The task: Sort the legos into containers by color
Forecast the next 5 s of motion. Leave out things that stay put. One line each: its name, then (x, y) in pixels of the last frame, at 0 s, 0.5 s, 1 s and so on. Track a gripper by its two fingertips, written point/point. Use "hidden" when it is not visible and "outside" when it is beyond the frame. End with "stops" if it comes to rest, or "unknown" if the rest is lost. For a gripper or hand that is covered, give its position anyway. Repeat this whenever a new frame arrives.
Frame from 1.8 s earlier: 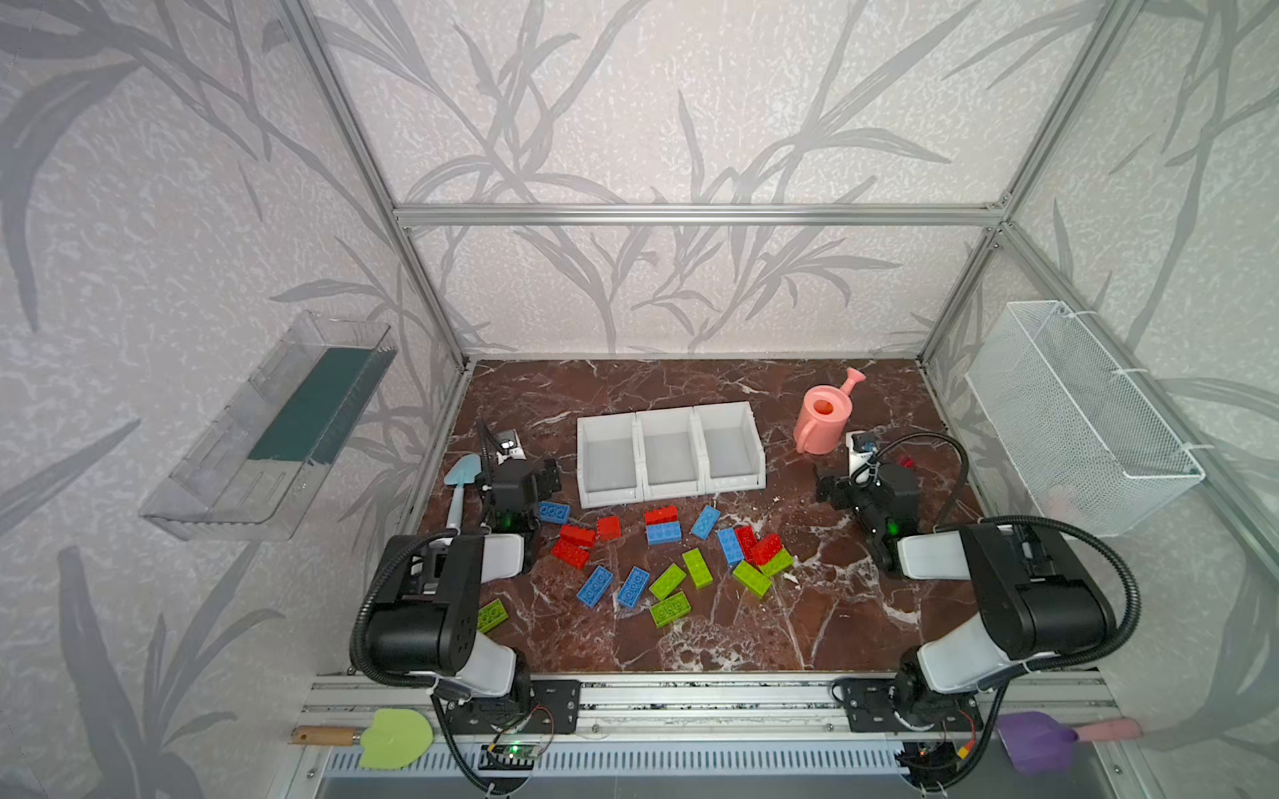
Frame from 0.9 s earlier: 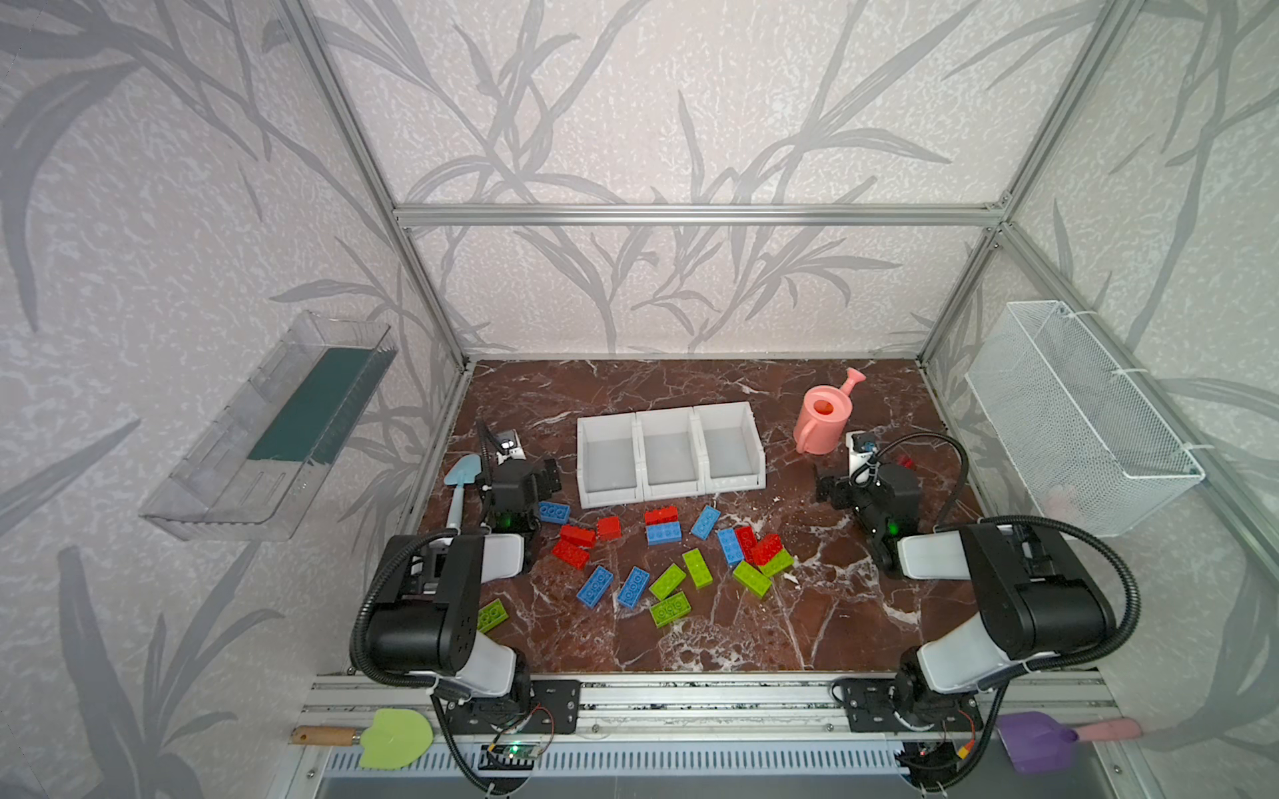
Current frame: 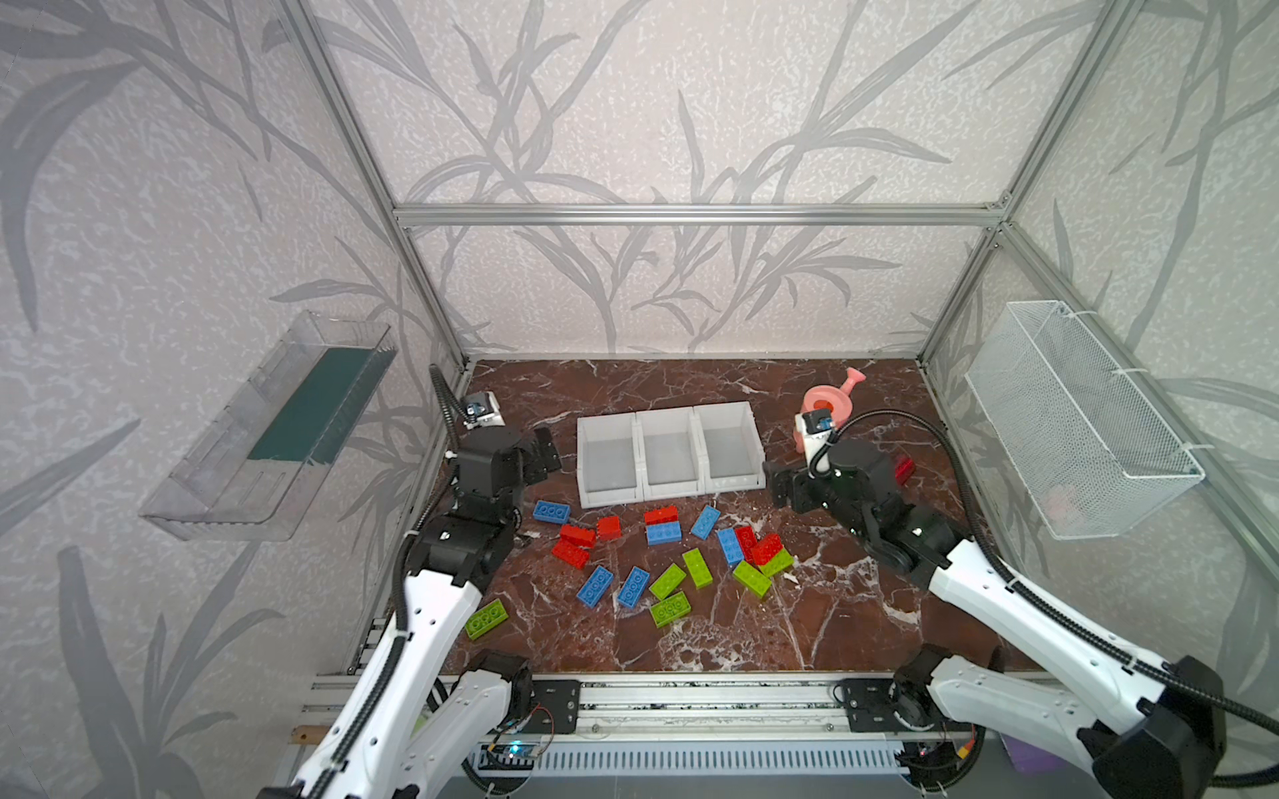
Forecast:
red rectangular lego brick: (661, 515) (661, 515) hidden hidden hidden hidden hidden hidden hidden (729, 454) (729, 451)
robot's left gripper: (482, 447)/(540, 429) (473, 512)/(532, 490) (482, 517)/(541, 498) (487, 517)/(546, 501) (487, 517)/(546, 501) (490, 516)/(549, 501) (495, 517)/(553, 502) (515, 519)/(571, 509) (527, 523)/(581, 515) (545, 525)/(597, 519) (558, 533)/(605, 526)
robot's right gripper: (763, 467)/(812, 452) (666, 515)/(718, 498) (628, 526)/(677, 510) (634, 518)/(681, 505) (640, 519)/(674, 509) (646, 515)/(676, 503) (683, 457)/(715, 451) (719, 437)/(749, 435) (713, 437)/(749, 435) (720, 437)/(759, 432) (740, 497)/(776, 490)

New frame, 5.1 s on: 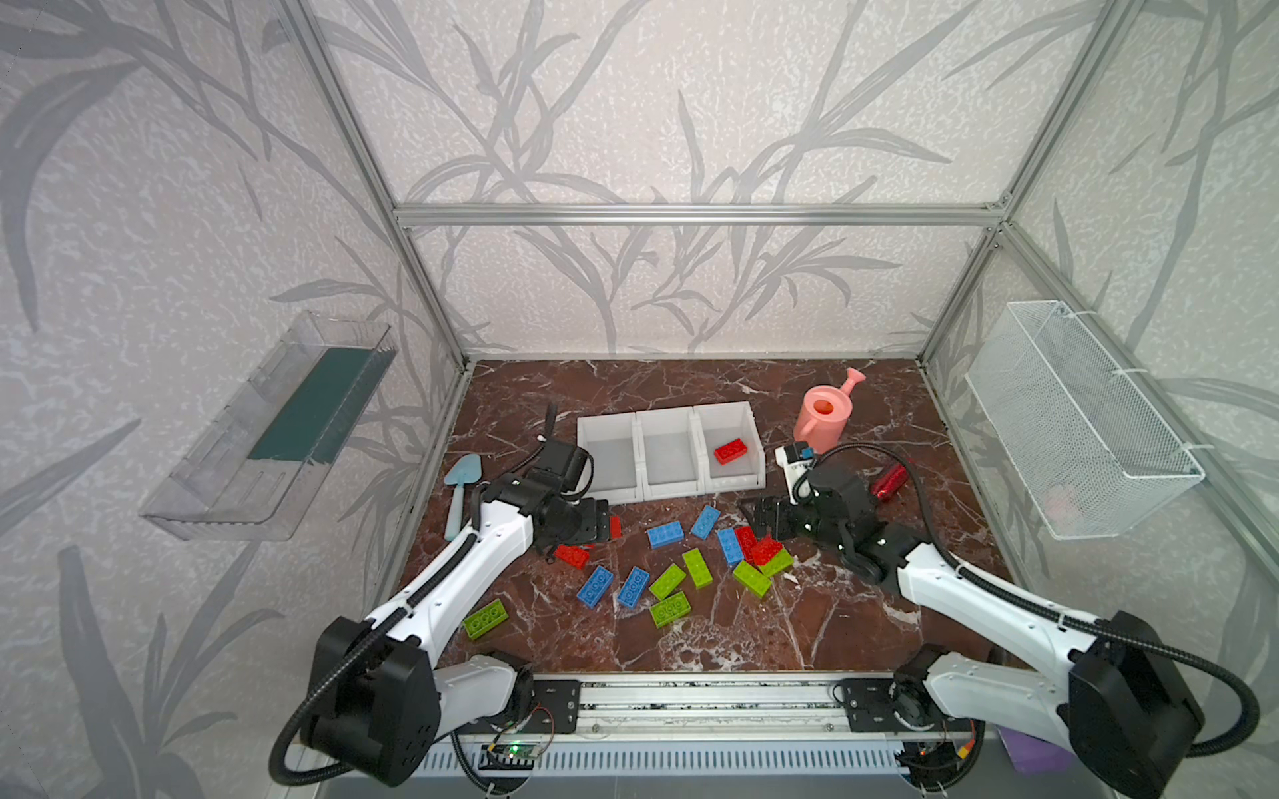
robot's left gripper: (560, 535)/(607, 529) (565, 544)/(610, 539) (564, 515)/(614, 515) (557, 526)/(606, 532) (566, 525)/(605, 529) (563, 525)/(605, 529) (546, 529)/(594, 532) (552, 535)/(595, 539) (559, 533)/(589, 536) (562, 516)/(593, 518) (608, 478)/(639, 480)

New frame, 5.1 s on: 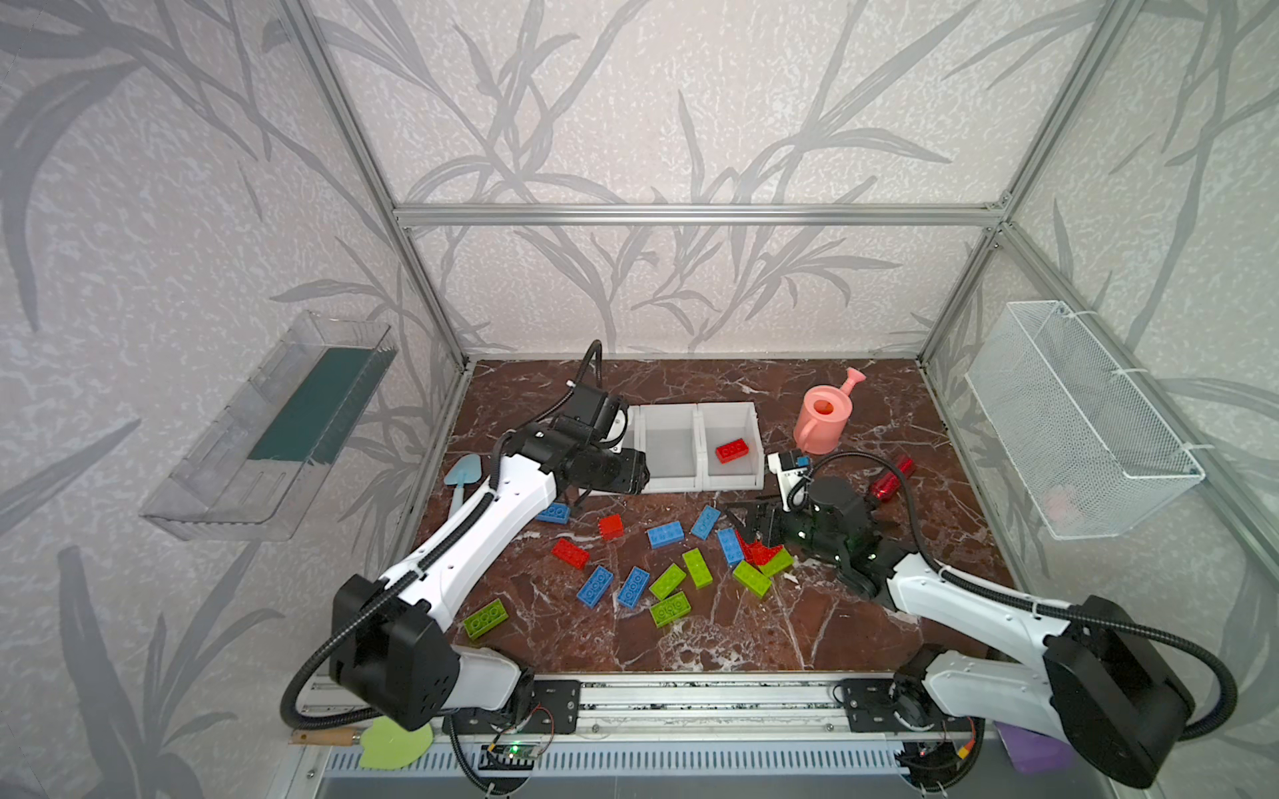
robot's left gripper: (616, 474)/(647, 477) (703, 441)/(732, 447) (723, 439)/(752, 445) (710, 432)/(749, 441) (640, 461)/(690, 472) (586, 505)/(638, 521) (584, 509)/(635, 524) (583, 511)/(635, 526) (583, 511)/(634, 526) (564, 504)/(620, 516) (558, 502)/(615, 512)
robot's right gripper: (724, 507)/(754, 501) (749, 501)/(782, 497) (757, 501)/(792, 499) (762, 522)/(800, 517) (756, 557)/(798, 542) (747, 566)/(788, 548) (742, 557)/(782, 540) (744, 553)/(771, 541) (746, 544)/(772, 532) (717, 474)/(744, 463) (710, 442)/(737, 435)

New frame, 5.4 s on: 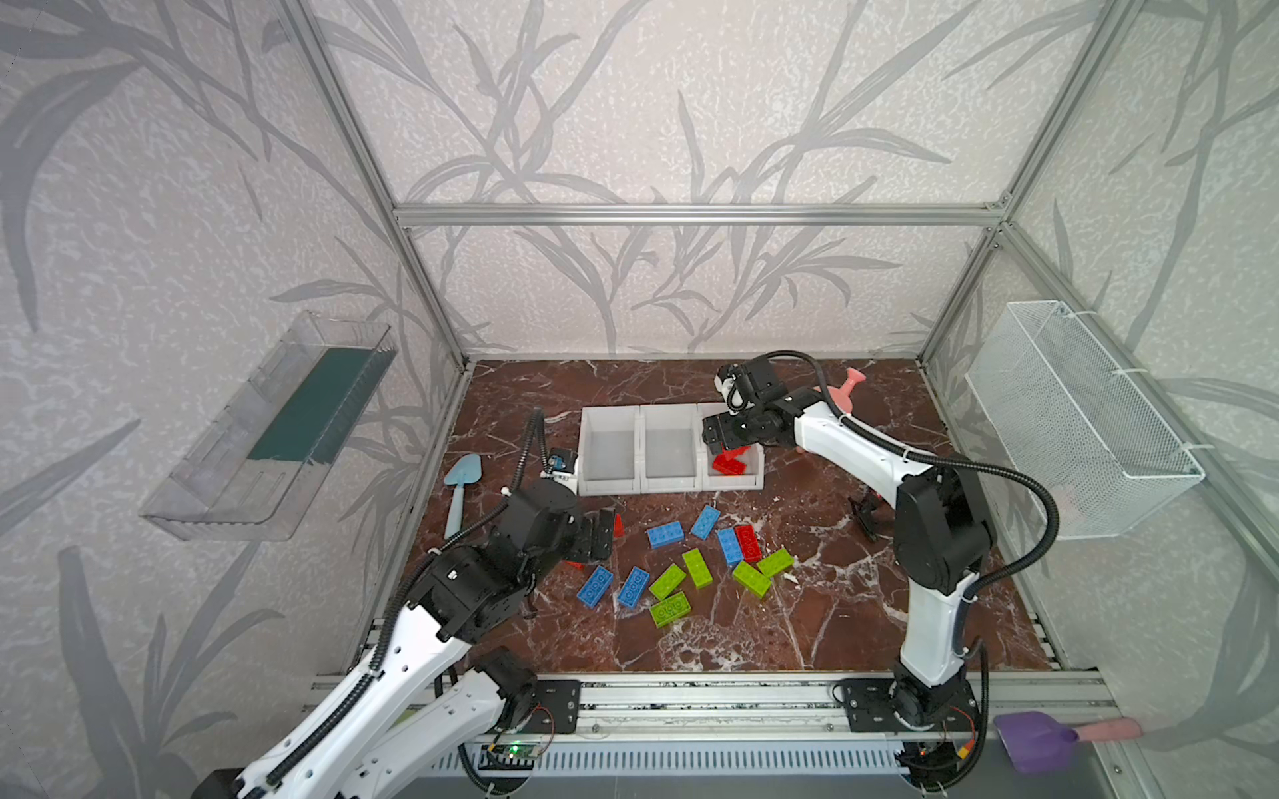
red rectangular lego brick: (572, 553) (572, 553) (572, 553) (572, 553) hidden hidden hidden hidden hidden (715, 437) hidden
robot's left gripper: (556, 503)/(613, 513) (534, 510)/(593, 510) (515, 551)/(568, 525) (531, 565)/(571, 536) (551, 567)/(584, 540) (562, 562)/(587, 541) (568, 556)/(584, 543) (562, 526)/(577, 518) (613, 463)/(629, 459) (705, 424)/(720, 424) (728, 429)/(742, 430)
robot's right gripper: (704, 437)/(742, 427) (721, 445)/(763, 431) (727, 521)/(767, 504) (724, 535)/(761, 522) (725, 531)/(763, 519) (726, 531)/(764, 519) stops

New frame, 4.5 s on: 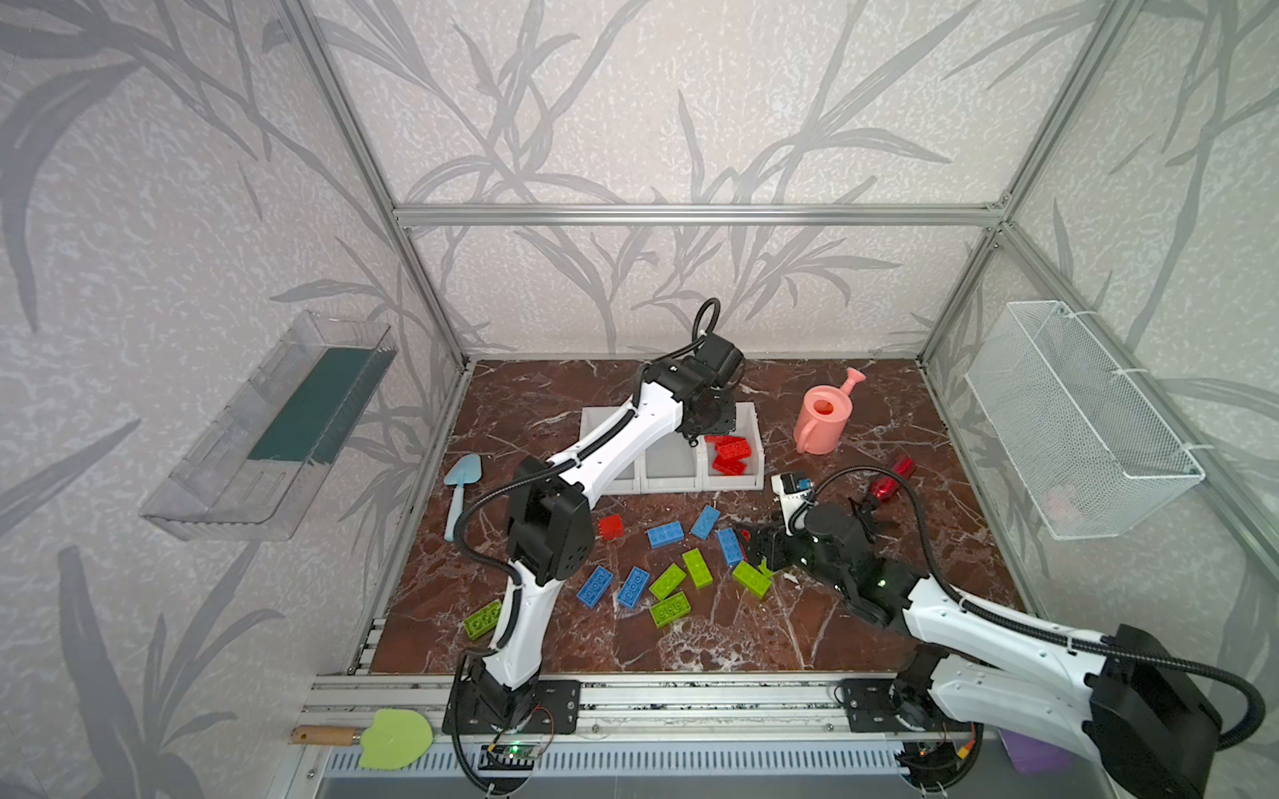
robot's left gripper: (709, 424)/(724, 423) (727, 430)/(742, 430) (711, 431)/(749, 432) (675, 439)/(719, 438) (614, 505)/(658, 503) (598, 519)/(642, 516) stops
robot's right gripper: (734, 526)/(770, 514) (735, 526)/(771, 514) (747, 523)/(786, 511) (756, 534)/(793, 523) (744, 545)/(775, 533) (744, 550)/(778, 537) (740, 544)/(776, 531) (734, 546)/(766, 535) (739, 543)/(764, 534) stops

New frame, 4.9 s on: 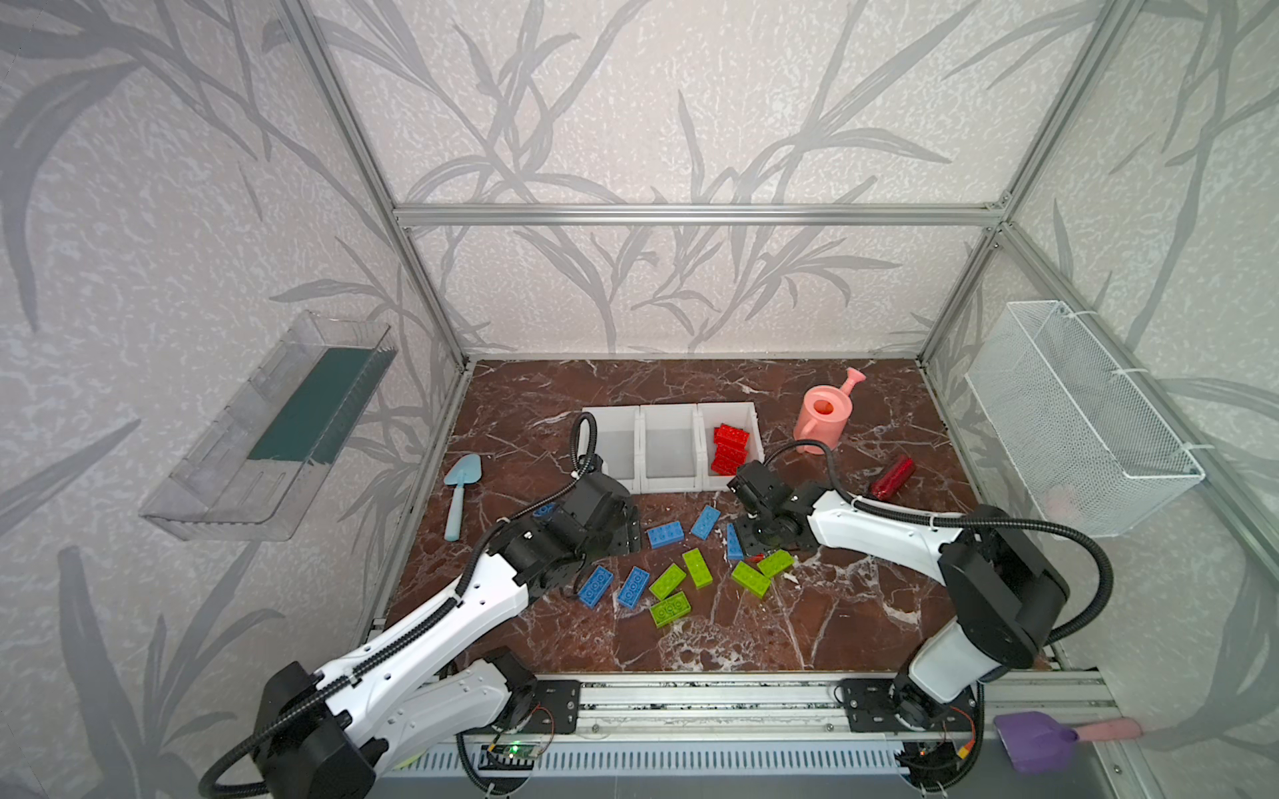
red rectangular lego brick: hidden hidden (755, 545) hidden hidden (725, 449) stops
robot's left gripper: (593, 524)/(638, 521) (594, 525)/(638, 522) (594, 526)/(639, 523) (594, 527)/(639, 524) (592, 528)/(637, 525) (581, 526)/(634, 519) (586, 533)/(636, 526) (591, 530)/(633, 520) (602, 531)/(624, 526) (623, 494)/(644, 490) (690, 426)/(710, 424)
robot's right gripper: (742, 539)/(768, 530) (745, 536)/(765, 530) (745, 537)/(769, 530) (752, 543)/(772, 537) (755, 543)/(770, 539) (729, 460)/(744, 457) (716, 441)/(744, 437) (735, 463)/(765, 460) (746, 488)/(775, 485) (753, 501)/(782, 498) (766, 515)/(795, 511)

